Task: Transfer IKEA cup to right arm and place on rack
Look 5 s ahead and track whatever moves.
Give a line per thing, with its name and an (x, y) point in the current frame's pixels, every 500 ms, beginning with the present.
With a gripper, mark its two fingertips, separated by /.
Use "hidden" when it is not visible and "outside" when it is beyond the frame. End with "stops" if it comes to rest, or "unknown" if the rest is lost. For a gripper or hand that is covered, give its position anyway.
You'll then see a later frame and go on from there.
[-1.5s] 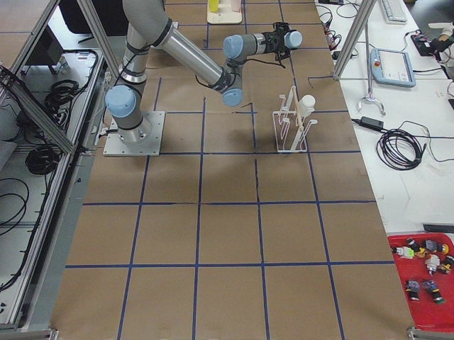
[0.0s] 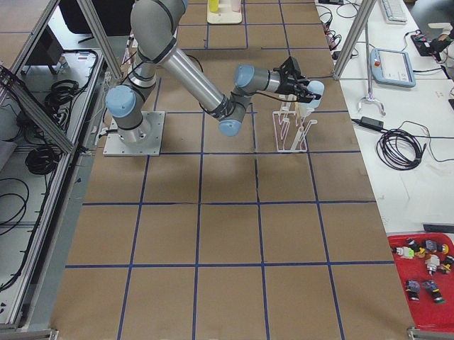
light blue cup: (314, 93) (319, 102) (325, 110) (321, 114) (317, 119) (314, 123) (311, 127) stops
robot's right gripper: (316, 85)/(321, 96) (326, 98)/(330, 109) (329, 103)/(333, 115) (324, 106)/(328, 118) (321, 108)/(325, 120) (319, 106)/(323, 122) (318, 100)/(321, 117) (310, 83)/(313, 102) (287, 68)/(289, 85) (258, 52)/(258, 68) (229, 39)/(228, 55)

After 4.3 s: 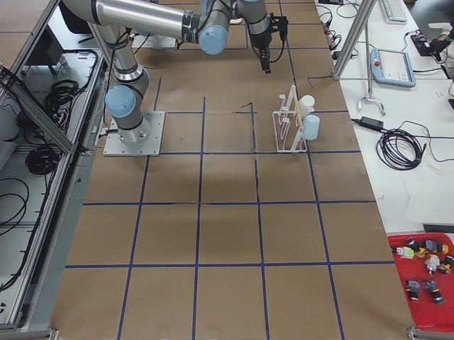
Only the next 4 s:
robot's right gripper: (268, 56)/(268, 72) (237, 41)/(237, 57) (217, 40)/(215, 55) (216, 41)/(215, 54) (222, 42)/(221, 55) (229, 43)/(228, 56) stops

